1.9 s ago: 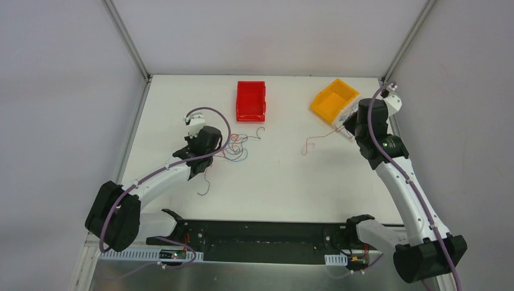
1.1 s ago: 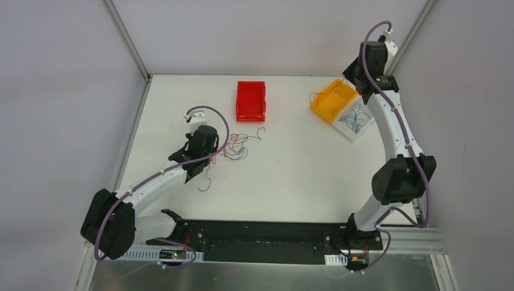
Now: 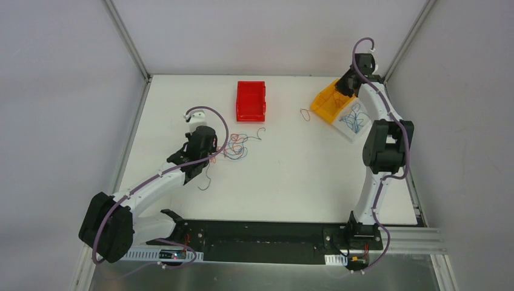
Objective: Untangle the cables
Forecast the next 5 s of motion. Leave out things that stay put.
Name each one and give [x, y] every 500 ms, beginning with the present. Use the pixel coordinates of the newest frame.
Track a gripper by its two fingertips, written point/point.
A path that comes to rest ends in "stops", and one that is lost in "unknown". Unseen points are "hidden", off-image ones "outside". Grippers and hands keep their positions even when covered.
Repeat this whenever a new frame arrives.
orange cable: [323, 107] [334, 101] [326, 108] [327, 117] [321, 130] [323, 128] [324, 131] stops
yellow bin: [334, 101] [334, 101] [333, 101] [336, 110] [330, 117] stops
clear bin with blue cables: [355, 119] [356, 118] [355, 119] [357, 129] stops
robot's right gripper: [338, 89]/[338, 89] [356, 85]/[356, 85] [340, 99]/[340, 99] [333, 121]/[333, 121] [328, 123]/[328, 123] [334, 102]/[339, 106] [325, 110]/[337, 117] [318, 139]/[333, 147] [316, 140]/[330, 149] [323, 141]/[323, 141] [321, 128]/[321, 128]

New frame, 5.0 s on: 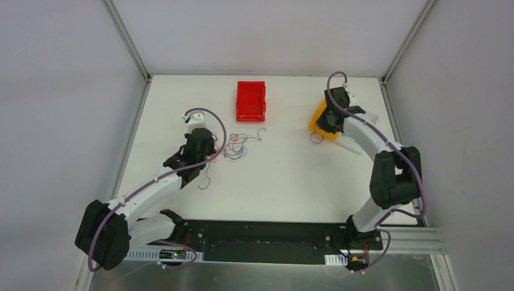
orange cable: [320, 131] [320, 131] [320, 131] [326, 124] [332, 117] stops
tangle of coloured cables: [228, 149] [228, 149] [228, 149] [228, 149] [228, 149] [229, 148] [237, 150] [240, 151] [237, 150] [238, 150] [245, 150]
dark purple cable: [228, 154] [228, 154] [228, 154] [228, 154] [228, 154] [229, 153] [240, 155] [242, 156] [239, 158] [243, 157] [258, 157]
robot's left gripper: [206, 140]/[207, 140] [206, 140]/[207, 140] [206, 140]/[207, 140] [206, 140]/[207, 140] [207, 140]/[207, 140] [211, 140]/[211, 140] [235, 143]/[235, 143] [239, 146]/[239, 146] [229, 145]/[230, 145] [226, 145]/[227, 145] [205, 142]/[222, 142]
robot's right gripper: [321, 127]/[321, 127] [315, 125]/[327, 131] [315, 134]/[321, 135] [317, 124]/[317, 124] [340, 101]/[340, 101] [328, 107]/[339, 117] [301, 120]/[315, 127] [273, 145]/[287, 149] [251, 137]/[265, 140] [263, 144]/[263, 144] [306, 146]/[306, 146]

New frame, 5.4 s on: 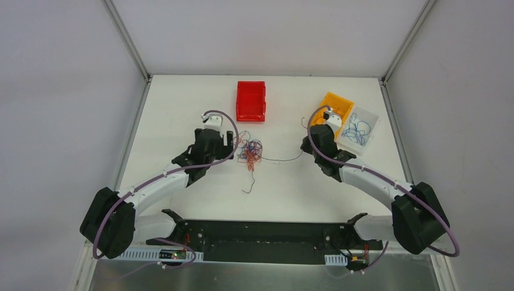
tangle of coloured cables: [250, 150] [254, 151] [269, 156] [271, 161] [257, 152] [242, 149] [240, 151] [242, 154] [239, 152] [237, 149] [224, 155]
dark purple cable: [269, 156] [265, 143] [272, 145] [274, 141] [295, 133] [278, 149] [267, 170] [267, 168] [267, 164] [267, 159] [306, 140]
robot's left gripper: [213, 143]/[232, 145] [239, 145]/[254, 156] [249, 144]/[260, 158] [270, 139]/[279, 150] [253, 151]/[256, 152] [227, 145]/[228, 146] [232, 152]/[234, 152] [238, 153]/[239, 154] [236, 152]/[240, 154] [224, 148]/[225, 148] [211, 150]/[211, 150]
robot's right gripper: [304, 139]/[304, 139] [282, 102]/[282, 102] [272, 104]/[272, 104] [274, 99]/[274, 99] [349, 89]/[349, 89] [345, 122]/[345, 122] [298, 159]/[317, 160] [252, 164]/[263, 159] [251, 157]/[251, 157] [266, 142]/[266, 142] [320, 112]/[320, 112]

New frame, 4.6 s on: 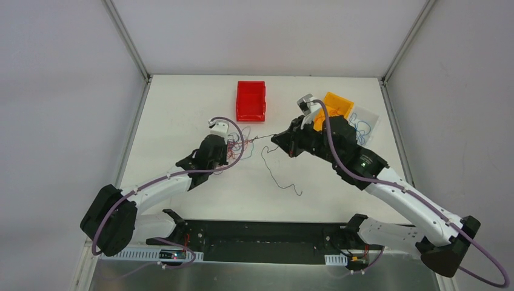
tangle of coloured cables: [235, 148] [222, 156] stops
dark purple cable: [269, 157] [310, 139] [312, 147] [316, 169] [316, 168] [315, 167] [314, 167] [312, 163] [311, 156] [294, 116] [270, 99]
robot's left gripper: [223, 149]/[223, 149] [209, 150]/[209, 150] stops
robot's right gripper: [272, 137]/[272, 137] [337, 109]/[337, 109] [313, 125]/[313, 125] [314, 166]/[333, 171] [316, 169]/[338, 179] [315, 172]/[332, 188] [318, 167]/[324, 189] [325, 156]/[326, 178] [324, 162]/[324, 162] [310, 100]/[310, 100] [273, 93]/[273, 93]

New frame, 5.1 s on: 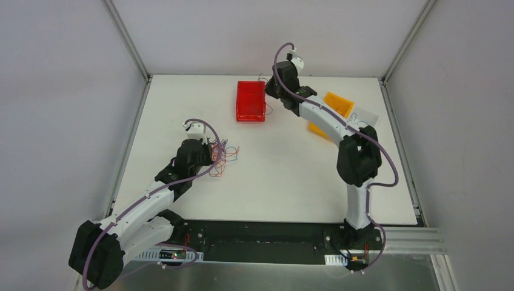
tangle of coloured cables: [221, 157] [221, 157] [221, 157] [221, 157] [221, 157] [221, 157] [221, 157] [221, 158] [221, 158] [222, 158] [232, 162]
dark purple cable: [265, 96] [254, 88] [254, 104] [253, 106] [252, 108] [250, 109] [252, 108] [255, 108] [256, 110] stops
robot's left gripper: [211, 148]/[211, 148] [211, 148]/[211, 148] [211, 148]/[211, 148] [211, 148]/[211, 148] [212, 149]/[212, 149] [212, 149]/[212, 149] [212, 149]/[212, 149] [212, 149]/[212, 149] [212, 150]/[212, 150] [213, 150]/[213, 150] [229, 151]/[229, 152]
robot's right gripper: [268, 86]/[268, 86] [258, 81]/[258, 81] [250, 98]/[260, 101] [251, 86]/[267, 91] [252, 106]/[267, 107] [233, 112]/[244, 109] [243, 112]/[243, 112] [260, 100]/[260, 100] [253, 117]/[258, 115] [254, 101]/[272, 97] [273, 143]/[293, 140]

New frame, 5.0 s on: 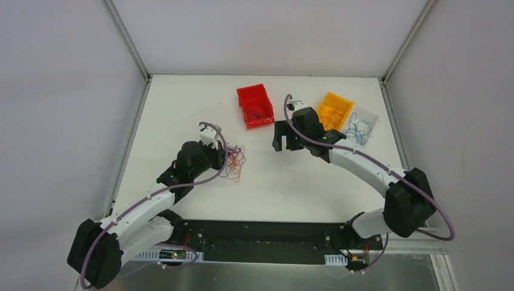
tangle of coloured cables: [232, 162] [253, 163] [260, 164] [259, 167] [259, 167] [259, 167] [265, 165] [271, 165] [270, 172] stops
robot's left gripper: [229, 152]/[230, 152] [254, 154]/[254, 154] [254, 156]/[257, 158] [247, 150]/[255, 155] [249, 151]/[258, 157] [252, 152]/[261, 158] [247, 149]/[257, 156] [246, 148]/[256, 155] [247, 149]/[258, 157] [256, 154]/[265, 164] [262, 157]/[269, 168]
robot's right gripper: [273, 144]/[293, 141] [271, 145]/[288, 144] [270, 143]/[286, 143] [266, 147]/[278, 148] [268, 152]/[276, 153] [271, 154]/[271, 154] [272, 138]/[272, 138] [272, 124]/[272, 124] [272, 113]/[272, 113] stops

